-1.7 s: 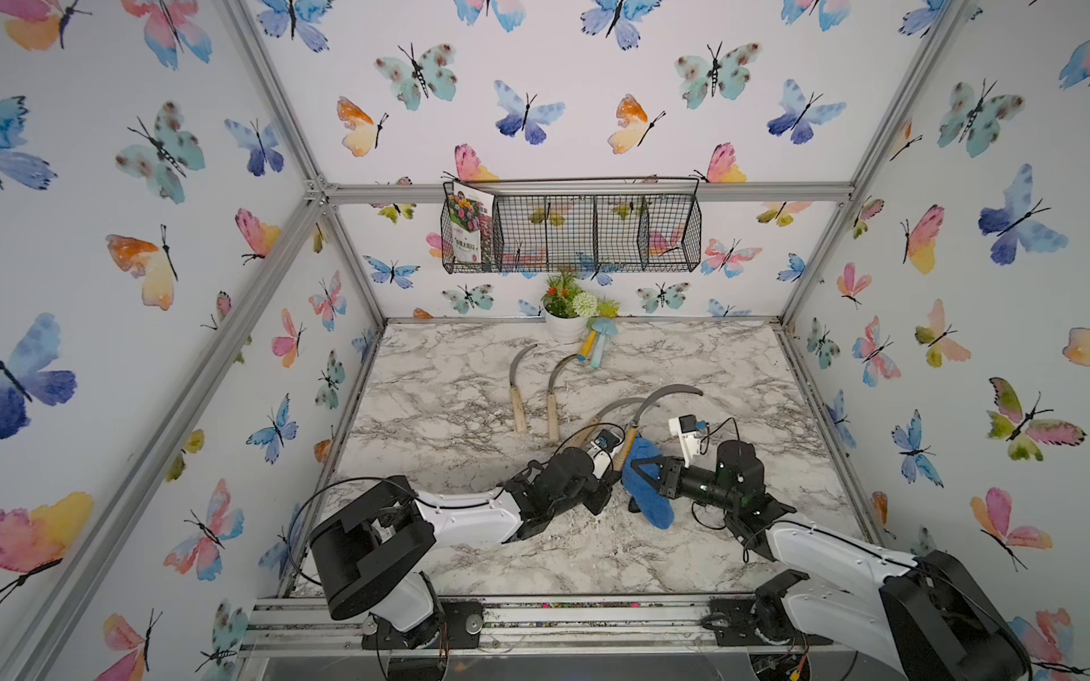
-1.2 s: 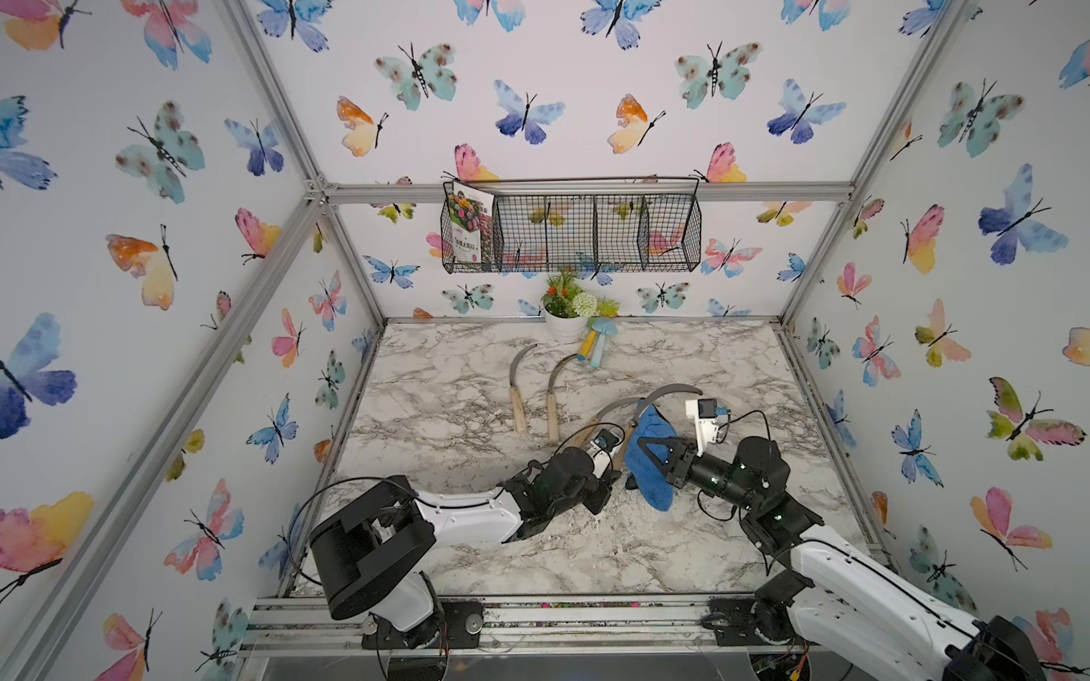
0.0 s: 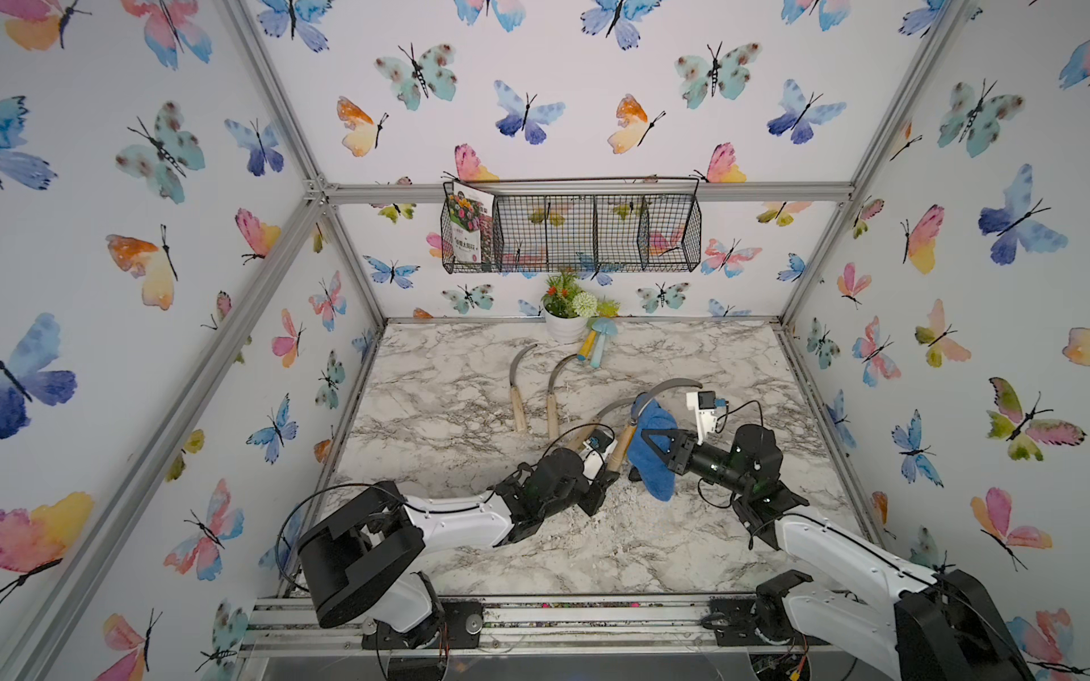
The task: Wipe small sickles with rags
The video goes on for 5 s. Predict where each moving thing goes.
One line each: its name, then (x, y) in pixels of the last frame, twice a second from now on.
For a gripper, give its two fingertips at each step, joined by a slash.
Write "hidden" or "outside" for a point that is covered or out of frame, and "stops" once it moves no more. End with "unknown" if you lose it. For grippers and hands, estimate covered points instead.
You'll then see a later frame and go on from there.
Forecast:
blue rag: (652, 449) (665, 432) (677, 415) (689, 408) (686, 423) (674, 431) (673, 420) (692, 403) (679, 422) (684, 408) (702, 384)
sickle with yellow-brown handle: (642, 417) (650, 423) (657, 428) stops
robot's left gripper: (609, 468)/(616, 474) (614, 475)/(620, 482) (620, 480)/(626, 487) (619, 480)/(625, 488) (619, 481)/(625, 488) (620, 480)/(625, 487) (619, 481)/(625, 488) (630, 467)/(636, 474) (625, 480)/(630, 488) stops
robot's right gripper: (643, 432)/(644, 431) (652, 427)/(653, 427) (654, 424)/(655, 423) (705, 379)/(707, 378) (687, 402)/(688, 401) (668, 419)/(668, 418) (668, 414)/(668, 413) (689, 396)/(689, 394) (671, 408)/(672, 407) (669, 412)/(670, 411) (698, 375)/(699, 374)

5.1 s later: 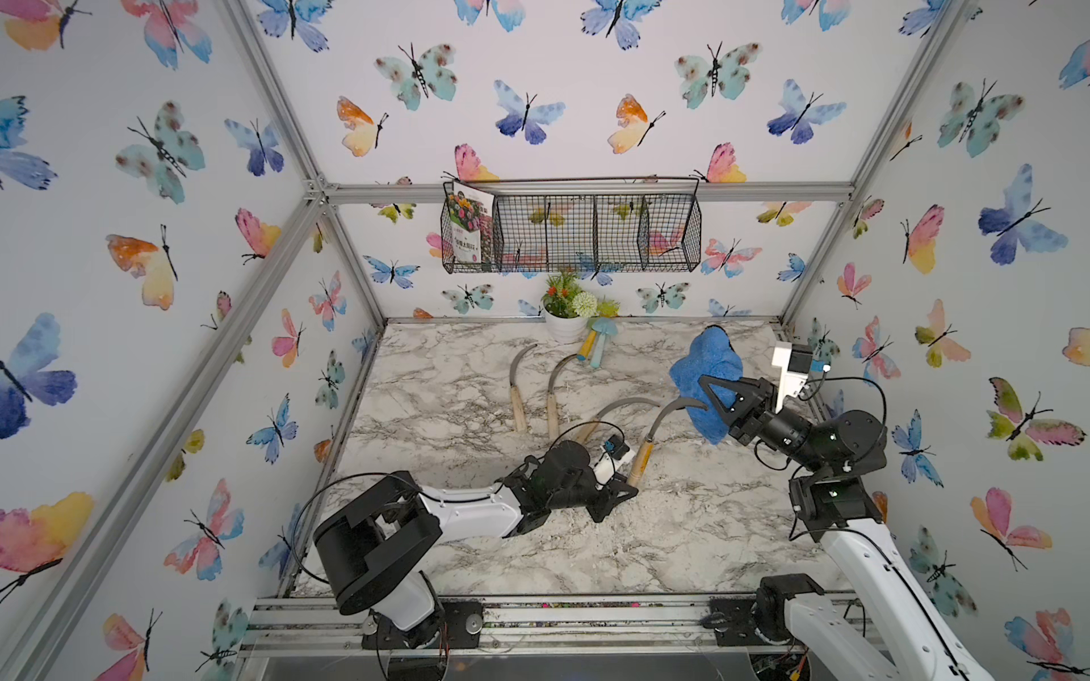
blue rag: (707, 380) (678, 414) (685, 403) (716, 391) (736, 409) (722, 419) (712, 441) (710, 446) stops
sickle with yellow-brown handle: (661, 431) (661, 431) (661, 431) (644, 419) (615, 398) (516, 363) (468, 366) (431, 373) (441, 383) stops
robot's left gripper: (629, 483)/(634, 490) (628, 483)/(634, 490) (628, 483)/(633, 490) (627, 482)/(633, 489) (595, 460)/(602, 464) (527, 440)/(535, 437) (488, 433)/(495, 429) (459, 430)/(466, 426) (453, 432)/(474, 419) (447, 405)/(476, 386) (483, 429)/(522, 415)
robot's right gripper: (701, 376)/(702, 375) (673, 401)/(673, 400) (679, 393)/(679, 392) (715, 387)/(716, 385) (730, 394)/(732, 392) (713, 402)/(715, 402) (704, 424)/(706, 423) (700, 428)/(702, 428) stops

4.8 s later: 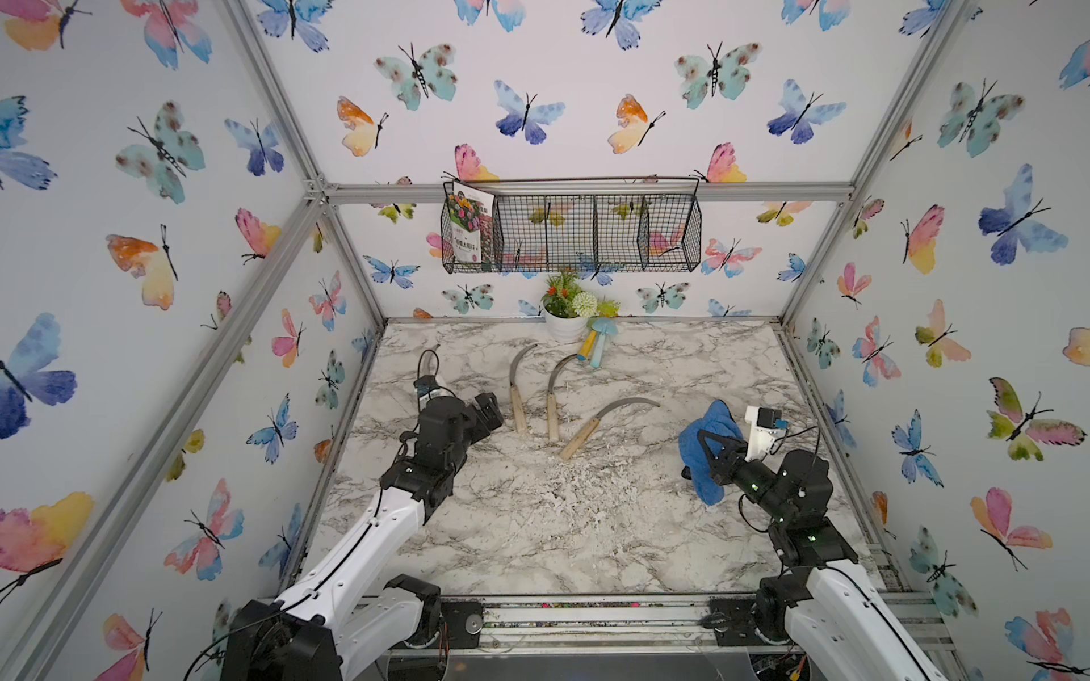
blue rag: (710, 448) (710, 454) (710, 460) (708, 462) (707, 462) (706, 459) (724, 454) (739, 451) (695, 455) (672, 461) (672, 455)
sickle with pale wooden handle: (518, 390) (518, 390) (518, 390) (518, 390) (519, 389) (519, 373) (577, 393) (656, 437) (666, 451) stops
robot's left gripper: (455, 417)/(494, 396) (507, 441)/(543, 431) (513, 438)/(536, 431) (508, 428)/(523, 424) (512, 423)/(522, 421) (504, 431)/(514, 430) (562, 425)/(572, 430) (605, 460)/(613, 468) (619, 470)/(626, 479) stops
robot's right gripper: (700, 432)/(702, 432) (699, 437)/(701, 437) (699, 444)/(701, 444) (698, 445)/(700, 445) (697, 445)/(699, 445) (696, 444)/(698, 445) (716, 435)/(718, 434) (727, 424)/(729, 424) (684, 435)/(686, 436) (651, 443)/(653, 443) (657, 438)/(660, 438)

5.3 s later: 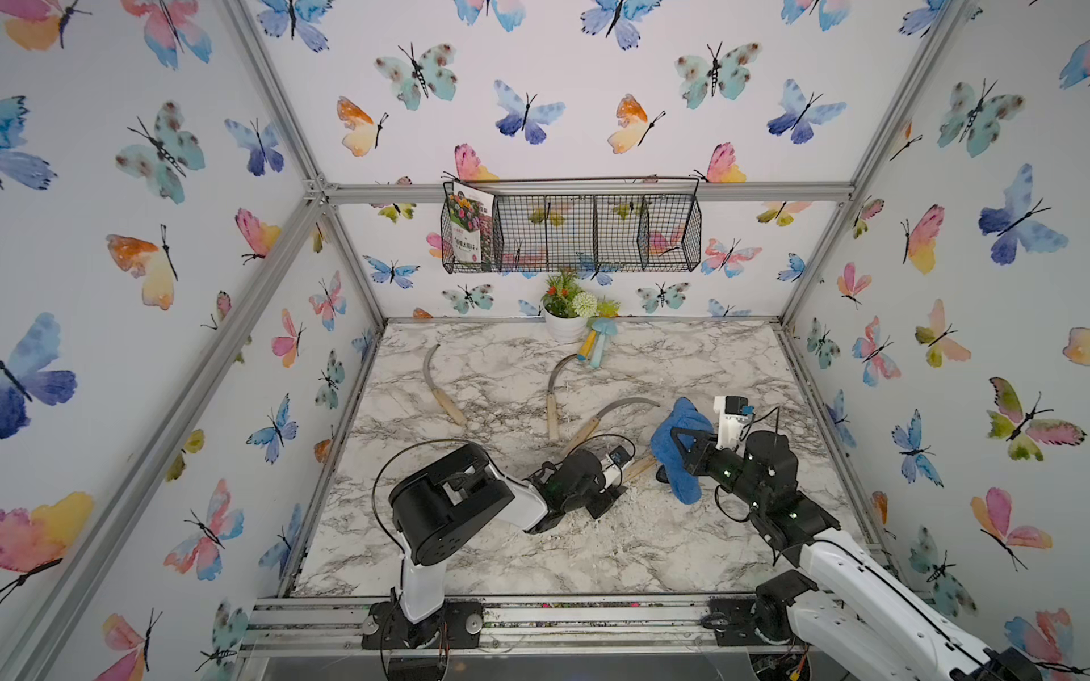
blue rag: (681, 448) (681, 458) (664, 460) (652, 462) (659, 460) (669, 456) (676, 453) (652, 460) (634, 468) (648, 468) (635, 472)
robot's left gripper: (611, 473)/(624, 491) (610, 482)/(616, 490) (614, 477)/(618, 483) (615, 468)/(620, 476) (609, 473)/(614, 481) (609, 465)/(614, 473) (615, 460)/(620, 468) (612, 464)/(617, 472) stops
robot's right gripper: (673, 430)/(675, 430) (672, 440)/(674, 440) (652, 440)/(655, 440) (641, 444)/(643, 444) (607, 458)/(610, 457) (648, 435)/(651, 435) (662, 424)/(665, 424) (637, 447)/(639, 446) (618, 457)/(621, 456) (649, 451)/(652, 450) (613, 462)/(616, 461)

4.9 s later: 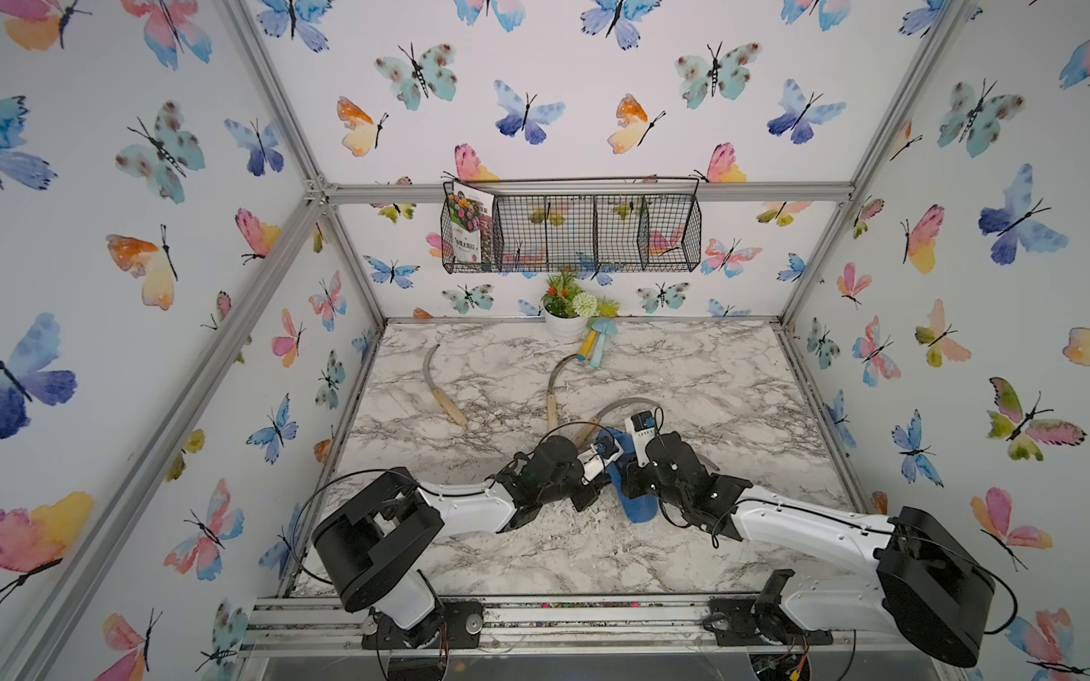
blue rag: (632, 473) (649, 466) (641, 471) (638, 473) (640, 472) (642, 470) (669, 458) (710, 457) (716, 455) (719, 451) (742, 444)
robot's right gripper: (613, 461)/(616, 461) (646, 450)/(648, 450) (613, 460)/(615, 459) (643, 450)/(646, 450) (614, 460)/(616, 460) (638, 451)/(640, 451) (678, 435)/(681, 436) (717, 434)/(720, 435) (707, 441)/(710, 442) (716, 424)/(718, 426) (732, 422)/(734, 424)

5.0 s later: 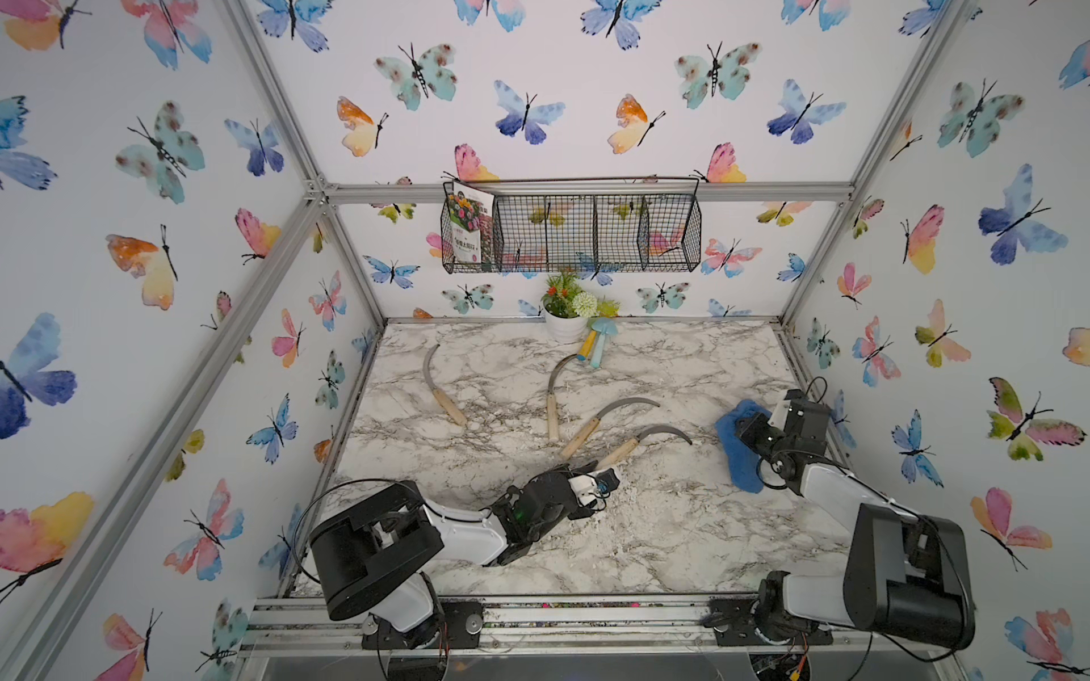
blue rag: (744, 444) (712, 438) (685, 427) (665, 430) (688, 435) (673, 431) (663, 433) (678, 434) (656, 436) (684, 439) (640, 431)
robot's right gripper: (737, 421)/(739, 422) (691, 421)/(693, 422) (659, 415)/(661, 416) (633, 419)/(635, 420) (686, 428)/(688, 429) (646, 418)/(648, 418) (659, 419)/(661, 420) (663, 423)/(666, 424) (648, 422)/(650, 422) (681, 429)/(683, 430) (628, 421)/(631, 421)

